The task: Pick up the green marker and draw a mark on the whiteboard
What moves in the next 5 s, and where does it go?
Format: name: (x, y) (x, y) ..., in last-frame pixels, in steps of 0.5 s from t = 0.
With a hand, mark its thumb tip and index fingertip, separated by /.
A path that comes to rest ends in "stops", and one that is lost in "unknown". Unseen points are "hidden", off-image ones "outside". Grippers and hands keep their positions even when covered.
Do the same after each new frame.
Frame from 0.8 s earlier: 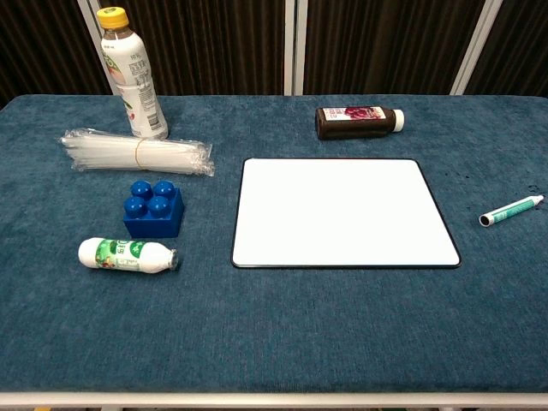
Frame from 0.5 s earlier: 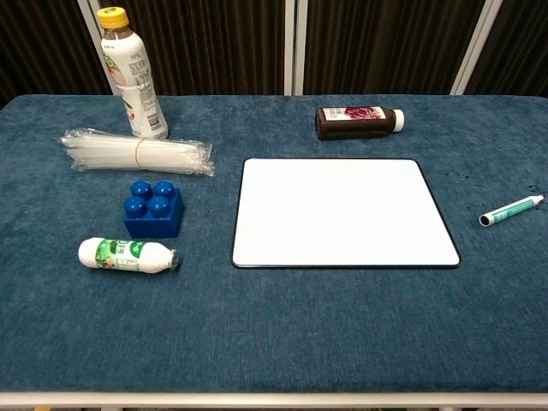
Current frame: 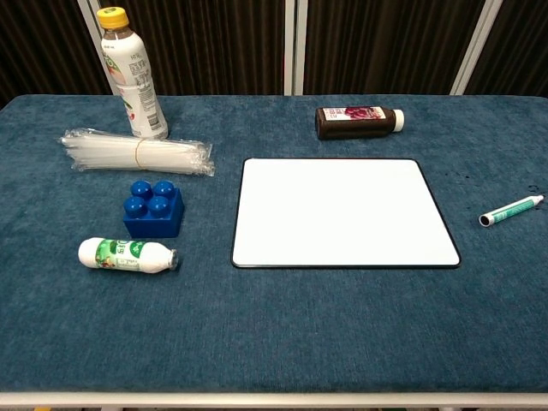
green and white marker: (511, 211) (511, 211) (509, 212) (505, 206) (389, 184) (294, 169) (295, 177) (323, 170) (296, 170) (323, 182) (401, 181)
right robot hand: outside (515, 219)/(494, 196) (506, 219)/(496, 208) (499, 214)/(492, 204) (387, 183)/(384, 174) (295, 160)/(296, 152) (297, 169)/(298, 160) (324, 162)/(325, 153) (297, 161)/(299, 153) (323, 177)/(318, 169) (397, 183)/(388, 173)

